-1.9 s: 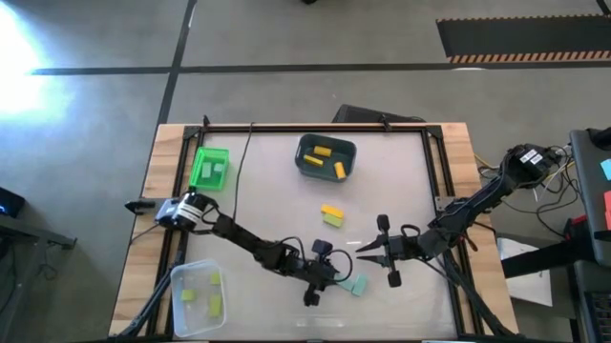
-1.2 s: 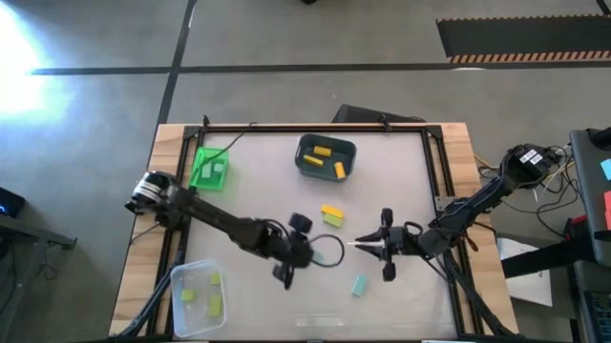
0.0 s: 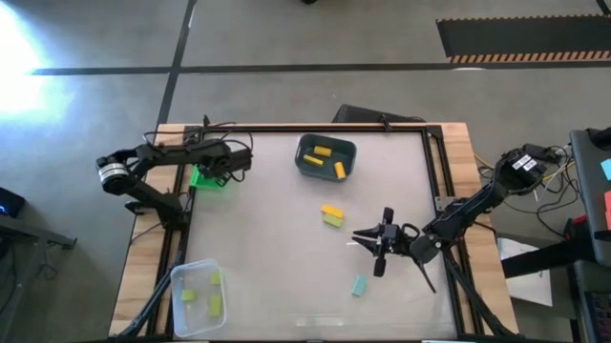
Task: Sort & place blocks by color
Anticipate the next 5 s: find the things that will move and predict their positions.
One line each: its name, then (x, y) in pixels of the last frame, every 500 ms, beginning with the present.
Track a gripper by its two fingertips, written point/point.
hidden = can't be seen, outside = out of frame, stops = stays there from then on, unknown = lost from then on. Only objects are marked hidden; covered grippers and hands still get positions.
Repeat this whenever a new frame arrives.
robot's left gripper: (199, 159)/(204, 164) (199, 158)/(205, 163) (200, 160)/(207, 164) (201, 160)/(207, 165) (202, 160)/(209, 165) (201, 159)/(210, 166) (221, 159)/(231, 169) (269, 197)/(276, 209) (292, 217)/(296, 232) stops
robot's right gripper: (353, 238)/(353, 235) (353, 238)/(353, 235) (353, 238)/(353, 235) (353, 238)/(353, 235) (353, 238)/(353, 235) (353, 238)/(353, 235) (353, 238)/(353, 235) (352, 229)/(353, 226) (341, 218)/(341, 215) (344, 214)/(345, 211) (335, 210)/(335, 207)

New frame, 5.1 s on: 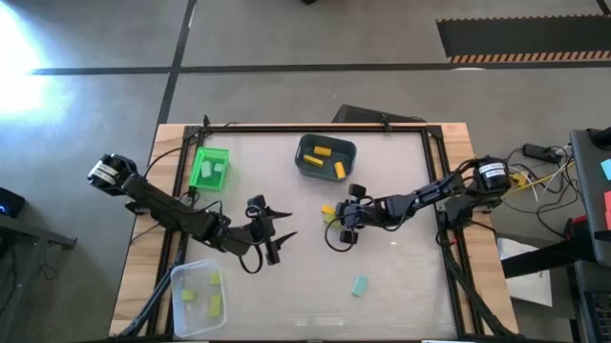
yellow block: (331, 211) (350, 208) (351, 209) (351, 209) (350, 209) (352, 204) (339, 184) (324, 163) (319, 156) stops
robot's left gripper: (291, 216)/(296, 231) (291, 216)/(296, 231) (292, 211)/(297, 226) (292, 210)/(297, 225) (292, 211)/(297, 226) (290, 215)/(294, 229) (286, 213)/(290, 228) (282, 206)/(286, 222) stops
robot's right gripper: (335, 213)/(336, 210) (353, 210)/(354, 207) (355, 204)/(356, 201) (350, 212)/(354, 201) (353, 215)/(356, 208) (354, 207)/(356, 203) (343, 191)/(344, 186) (331, 159)/(332, 155) (319, 157)/(320, 153) (317, 158)/(320, 148) (325, 193)/(328, 184)

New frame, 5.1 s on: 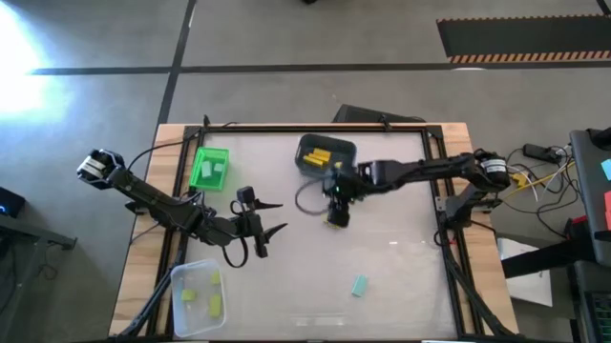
lime green block: (332, 220) (332, 220) (332, 220) (300, 212) (267, 203) hidden hidden hidden hidden hidden hidden
robot's left gripper: (282, 207)/(286, 223) (282, 207)/(286, 223) (282, 207)/(286, 223) (285, 206)/(290, 222) (288, 206)/(293, 221) (250, 200)/(257, 205) (241, 201)/(250, 202) (236, 195)/(245, 196) (244, 196)/(252, 198) (268, 207)/(275, 211) (266, 213)/(275, 217)
robot's right gripper: (328, 203)/(331, 194) (335, 225)/(339, 213) (332, 225)/(337, 214) (341, 222)/(342, 221) (335, 225)/(335, 225) (331, 226)/(331, 226) stops

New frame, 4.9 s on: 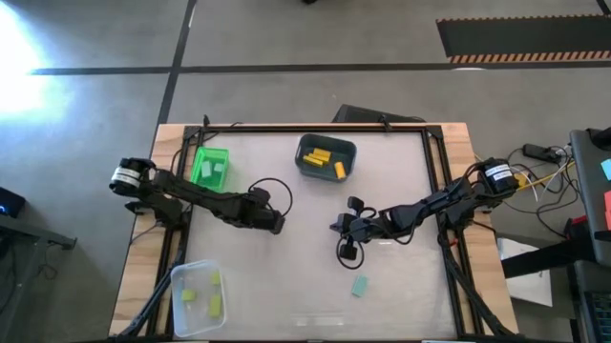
teal block: (359, 285) (359, 285) (359, 285) (359, 285) (359, 285) (359, 285) (359, 285) (358, 285) (358, 286) (343, 273) (324, 258)
robot's left gripper: (263, 212)/(271, 215) (264, 213)/(276, 218) (276, 211)/(281, 215) (276, 254)/(276, 261) (200, 279)/(204, 289) (203, 273)/(208, 287) (247, 251)/(249, 267) (250, 246)/(252, 262) (255, 242)/(258, 257) (280, 236)/(280, 253) (296, 240)/(297, 257)
robot's right gripper: (330, 227)/(330, 227) (330, 227)/(330, 227) (328, 228)/(328, 228) (326, 230)/(326, 230) (326, 230)/(326, 230) (332, 242)/(332, 241) (361, 264)/(360, 262) (369, 286)/(360, 271) (366, 290)/(358, 278) (357, 284)/(353, 278) (321, 249)/(321, 242)

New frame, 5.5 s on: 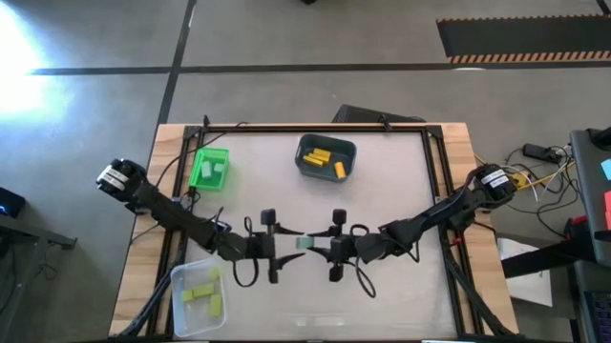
teal block: (305, 242) (294, 226) (277, 203) hidden hidden hidden hidden (203, 171) stops
robot's left gripper: (303, 235)/(304, 252) (305, 237)/(305, 246) (248, 170)/(253, 174) (217, 161)/(223, 163) (206, 150)/(213, 152) (206, 150)/(214, 152) (206, 150)/(220, 154) (225, 162)/(237, 172) (235, 208)/(236, 215) (223, 197)/(223, 197) (231, 205)/(231, 206)
robot's right gripper: (308, 244)/(308, 237) (308, 244)/(308, 236) (318, 212)/(331, 195) (319, 212)/(329, 197) (319, 211)/(329, 198) (320, 212)/(329, 198) (328, 206)/(336, 193) (345, 200)/(351, 187) (373, 192)/(378, 180) (386, 185)/(393, 173) (387, 194)/(391, 182)

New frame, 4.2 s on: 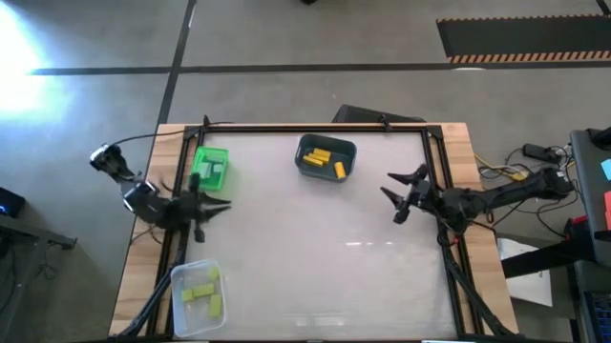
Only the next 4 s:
robot's right gripper: (380, 188)/(386, 176) (388, 186)/(394, 174) (387, 194)/(390, 183) (386, 194)/(389, 185) (387, 193)/(390, 184) (384, 201)/(385, 191) stops

